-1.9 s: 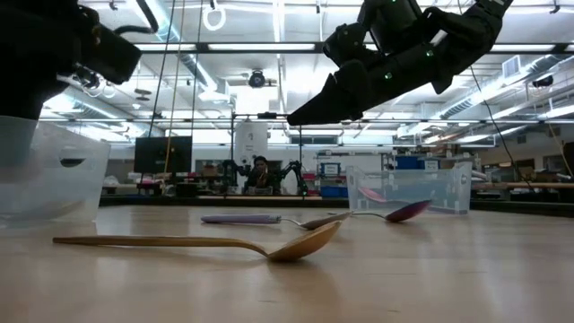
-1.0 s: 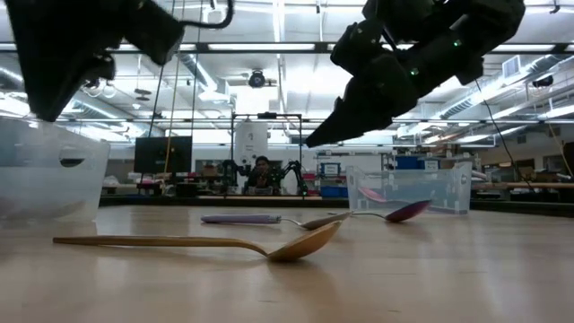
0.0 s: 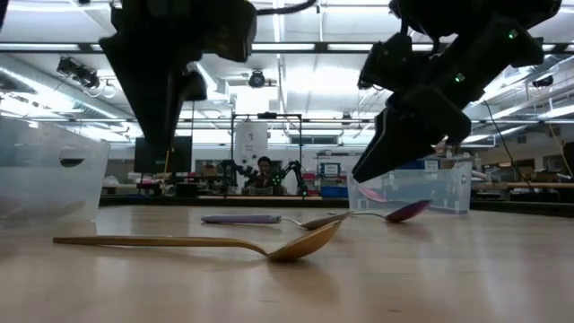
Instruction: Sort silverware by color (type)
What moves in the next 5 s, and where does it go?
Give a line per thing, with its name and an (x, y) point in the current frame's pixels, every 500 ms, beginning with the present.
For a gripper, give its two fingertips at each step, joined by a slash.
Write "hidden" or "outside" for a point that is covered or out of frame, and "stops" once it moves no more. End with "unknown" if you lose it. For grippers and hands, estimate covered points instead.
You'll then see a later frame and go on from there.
robot's left gripper: (165, 151)/(160, 146) (181, 201)/(172, 198) (224, 195)/(208, 190) (233, 192)/(217, 188) (232, 192)/(216, 188) (263, 178)/(254, 175) (251, 200)/(230, 203) (248, 203)/(221, 210) (249, 206)/(223, 215) (232, 251)/(205, 266) (206, 266)/(203, 268)
robot's right gripper: (356, 177)/(354, 174) (356, 178)/(355, 171) (353, 179)/(353, 172) (351, 177)/(351, 170) (334, 165)/(335, 158) (320, 159)/(323, 153) (316, 158)/(318, 153) stops

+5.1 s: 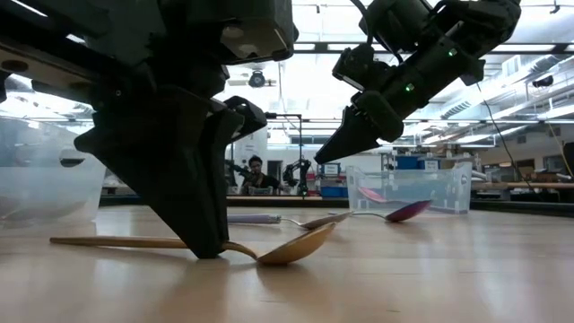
gold spoon: (200, 244) (194, 204) (226, 94) (158, 102) (90, 111) (46, 127) (38, 155) (30, 183) (39, 209) (43, 214) (43, 214)
robot's left gripper: (205, 265)/(202, 267) (211, 209)/(209, 210) (234, 102)/(233, 102) (187, 58)/(186, 57) (95, 77)/(94, 77) (34, 128)/(32, 129) (1, 128)/outside outside (22, 182)/outside (84, 136)/(69, 138) (169, 114)/(162, 113)

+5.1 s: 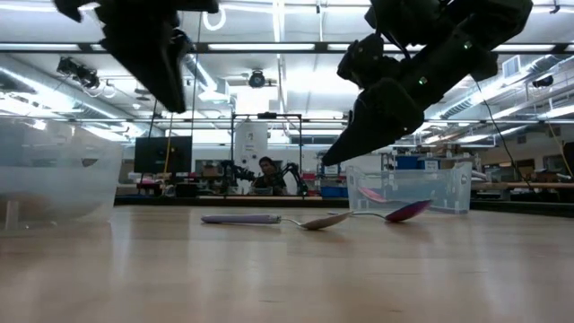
silver spoon with lavender handle: (276, 220) (276, 220) (276, 220) (276, 220) (272, 221) (272, 220) (268, 218) (262, 219) (261, 223) (261, 223) (255, 222)
robot's left gripper: (181, 112)/(175, 112) (235, 146)/(228, 149) (261, 185)/(256, 191) (279, 208)/(273, 212) (261, 240)/(256, 243) (255, 243)/(252, 246) (258, 232)/(255, 235) (257, 203)/(257, 203) (256, 190)/(254, 191) (277, 206)/(267, 210) (259, 238)/(249, 244)
robot's right gripper: (324, 162)/(324, 161) (340, 173)/(339, 172) (351, 164)/(350, 162) (369, 159)/(368, 159) (379, 157)/(379, 159) (379, 156)/(379, 157) (378, 157)/(377, 156) (367, 148)/(369, 140) (356, 134)/(359, 121) (354, 141)/(356, 129) (355, 143)/(356, 132)

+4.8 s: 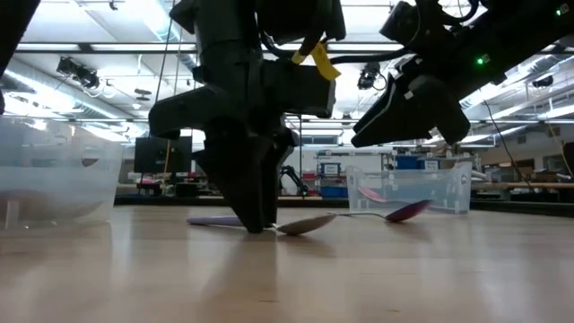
silver spoon with lavender handle: (261, 223) (245, 221) (233, 216) (225, 209) (219, 178) (212, 125) (161, 55) hidden hidden hidden hidden
robot's left gripper: (268, 230)/(256, 237) (245, 243)/(244, 244) (246, 226)/(246, 226) (245, 214)/(245, 215) (249, 186)/(249, 186) (244, 124)/(244, 124) (215, 53)/(215, 53) outside outside outside outside
robot's right gripper: (354, 142)/(356, 131) (355, 143)/(356, 132) (355, 143)/(356, 133) (354, 142)/(355, 132) (354, 142)/(355, 132) (353, 143)/(354, 130) (345, 145)/(347, 132) (321, 139)/(323, 129) (293, 118)/(294, 113) (282, 102)/(284, 101) (281, 99)/(282, 98)

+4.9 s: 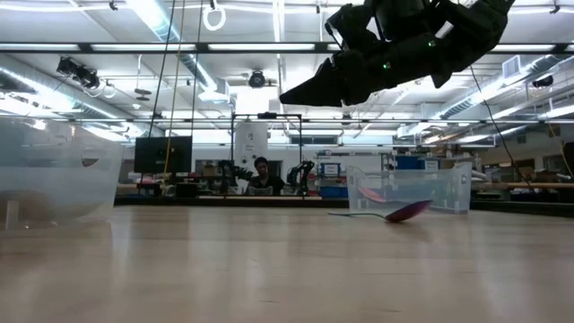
robot's left gripper: outside outside outside outside outside outside (154, 81)/(158, 78) (201, 39)/(202, 38) (216, 15)/(214, 14) (217, 36)/(216, 35) (186, 31)/(185, 30)
robot's right gripper: (281, 99)/(282, 98) (281, 99)/(282, 98) (281, 100)/(283, 100) (282, 103)/(283, 103) (282, 103)/(283, 103) (286, 113)/(286, 112) (323, 170)/(328, 167) (366, 195)/(372, 192) (367, 192)/(375, 191) (365, 207)/(375, 204) (365, 224)/(371, 221)

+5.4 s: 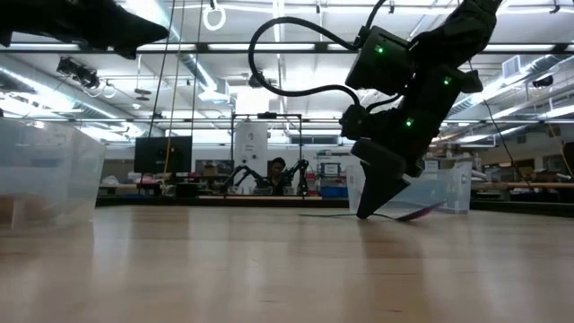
iridescent purple spoon: (374, 214) (358, 209) (335, 193) (323, 175) (321, 164) (331, 163) (344, 151) (331, 135) (313, 110) (309, 97) (307, 87)
robot's left gripper: (168, 33)/(167, 31) (158, 54)/(156, 52) (156, 85)/(155, 83) (155, 94)/(153, 92) (154, 100)/(152, 97) (160, 109)/(157, 101) (172, 105)/(169, 96) (191, 98)/(188, 85) (221, 90)/(223, 74) (262, 104)/(271, 90) (287, 110)/(293, 98)
robot's right gripper: (368, 226)/(369, 226) (349, 212)/(349, 212) (328, 195)/(328, 195) (316, 174)/(316, 174) (315, 159)/(315, 159) (327, 163)/(327, 163) (342, 152)/(341, 152) (334, 141)/(334, 141) (317, 102)/(316, 101) (312, 89)/(312, 88) (312, 84)/(311, 83)

